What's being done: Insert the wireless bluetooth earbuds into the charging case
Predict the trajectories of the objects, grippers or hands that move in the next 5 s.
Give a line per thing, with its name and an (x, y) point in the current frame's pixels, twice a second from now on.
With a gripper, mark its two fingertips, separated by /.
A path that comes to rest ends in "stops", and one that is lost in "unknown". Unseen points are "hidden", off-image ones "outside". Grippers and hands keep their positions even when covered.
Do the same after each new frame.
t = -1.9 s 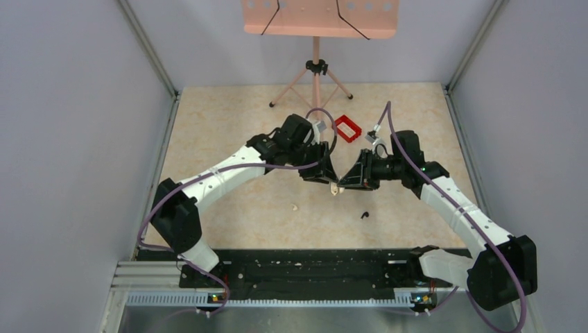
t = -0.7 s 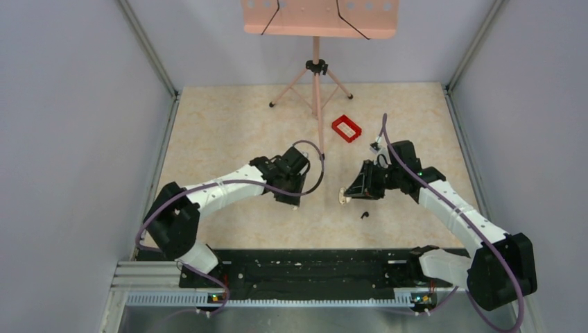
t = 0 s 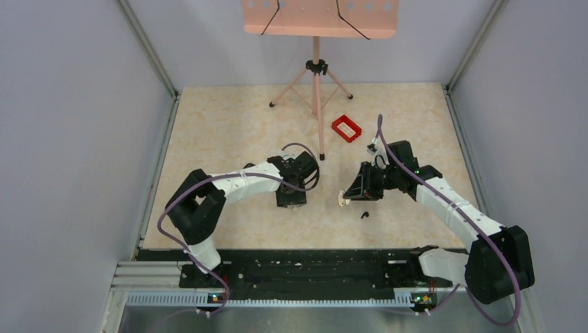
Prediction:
beige charging case: (344, 198) (343, 199) (343, 199) (343, 200) (340, 197) (336, 193) (330, 192) (328, 185) stops
beige earbud: (295, 208) (295, 208) (295, 208) (295, 208) (303, 203) (313, 196) (317, 190) stops
robot's left gripper: (287, 206)/(299, 205) (288, 208)/(299, 206) (292, 212)/(300, 210) (293, 209)/(296, 208) (300, 201)/(301, 201) (311, 193)/(313, 191) (318, 188)/(319, 186) stops
robot's right gripper: (344, 197)/(348, 198) (344, 197)/(347, 198) (344, 198)/(348, 199) (344, 199)/(348, 200) (343, 197)/(347, 198) (339, 192)/(343, 193) (332, 189)/(335, 190) (329, 184)/(332, 186) (328, 181)/(330, 183) stops

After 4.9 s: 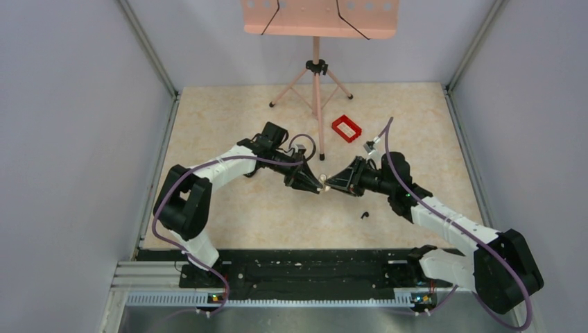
beige charging case: (324, 183) (324, 184) (322, 185) (322, 186) (322, 187) (321, 187) (320, 192) (320, 195) stops
robot's left gripper: (320, 190)/(322, 188) (321, 190)/(322, 188) (319, 194)/(320, 192) (317, 196)/(321, 190) (316, 196)/(321, 189) (315, 195)/(320, 188) (314, 193)/(319, 186) (310, 190)/(315, 184) (294, 182)/(302, 179) (293, 192)/(310, 196) (304, 196)/(321, 206)
robot's right gripper: (325, 182)/(328, 184) (325, 182)/(327, 183) (323, 185)/(325, 187) (323, 186)/(325, 188) (323, 187)/(325, 188) (323, 187)/(325, 189) (323, 191)/(325, 192) (322, 196)/(324, 198) stops

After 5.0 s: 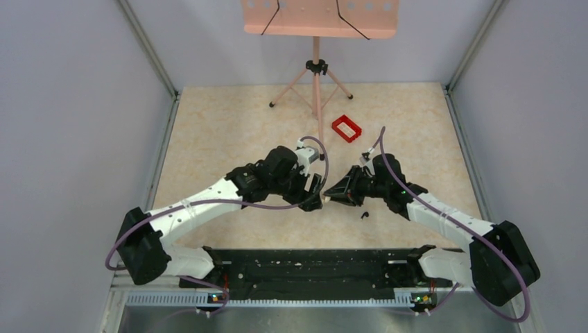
robot's left gripper: (305, 196)/(321, 206) (306, 197)/(322, 207) (300, 196)/(317, 205) (299, 193)/(316, 201) (294, 193)/(311, 200) (301, 201)/(318, 210) (304, 198)/(321, 207) (303, 197)/(319, 205) (299, 192)/(317, 198) (291, 191)/(310, 196) (299, 199)/(316, 204)

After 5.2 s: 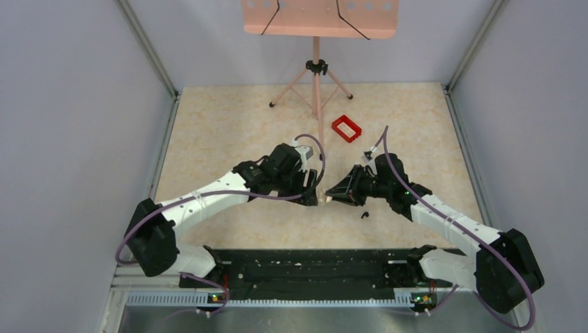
robot's left gripper: (300, 199)/(317, 203) (301, 197)/(318, 201) (299, 192)/(316, 196) (288, 191)/(305, 194) (306, 189)/(318, 190) (312, 200)/(321, 201) (315, 203)/(322, 203) (318, 202)/(322, 202) (317, 202)/(320, 203) (313, 205)/(316, 206) (312, 201)/(315, 202)

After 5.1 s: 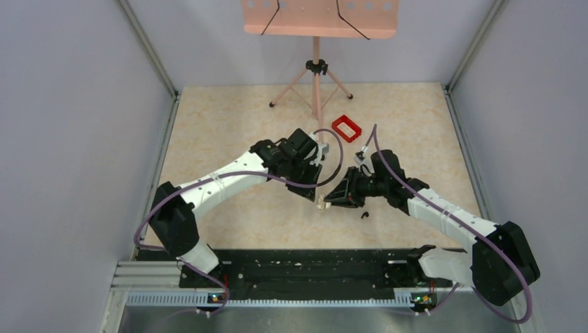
beige charging case: (322, 203) (321, 194) (319, 188) (319, 185) (320, 186) (320, 185) (320, 185) (320, 189) (320, 194) stops
beige earbud: (321, 206) (319, 197) (317, 190) (317, 188) hidden hidden (318, 188) hidden hidden hidden hidden
robot's left gripper: (310, 197)/(313, 199) (306, 190)/(319, 192) (296, 174)/(314, 175) (298, 176)/(314, 176) (307, 186)/(319, 186) (310, 186)/(316, 186) (311, 187)/(315, 187) (312, 190)/(315, 191) (315, 196)/(318, 197) stops
robot's right gripper: (325, 200)/(328, 202) (324, 189)/(326, 192) (322, 181)/(324, 185) (322, 182)/(324, 185) (322, 181)/(324, 185) (321, 181)/(324, 185) (321, 180)/(323, 184) (320, 183)/(322, 187) (321, 192)/(323, 195) stops

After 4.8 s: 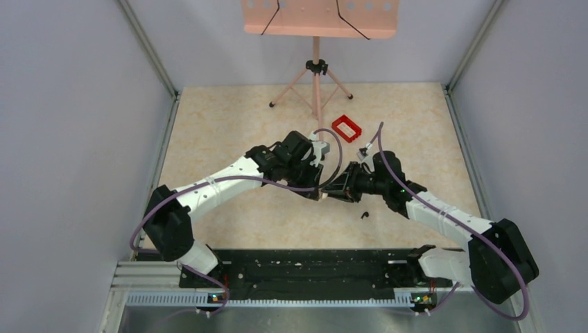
beige charging case: (322, 195) (322, 195) (323, 190) (327, 178) (326, 185) (328, 201) (332, 205) (334, 204) (335, 205) (340, 202) (362, 184)
beige earbud: hidden hidden (321, 193) (324, 182) (324, 189) (325, 204) (330, 208) hidden hidden hidden hidden
robot's left gripper: (314, 197)/(318, 199) (304, 191)/(322, 199) (290, 173)/(311, 177) (288, 179)/(301, 175) (290, 181)/(302, 175) (279, 179)/(293, 173) (278, 181)/(292, 175) (278, 181)/(292, 175) (276, 181)/(291, 175) (273, 182)/(289, 176) (242, 180)/(263, 170)
robot's right gripper: (322, 190)/(324, 193) (322, 191)/(324, 194) (328, 185)/(330, 188) (332, 174)/(333, 176) (329, 182)/(330, 184) (330, 198)/(332, 201) (336, 202)/(339, 205) (340, 202)/(347, 207) (324, 196)/(345, 198) (333, 206)/(342, 204) (365, 178)/(375, 181)

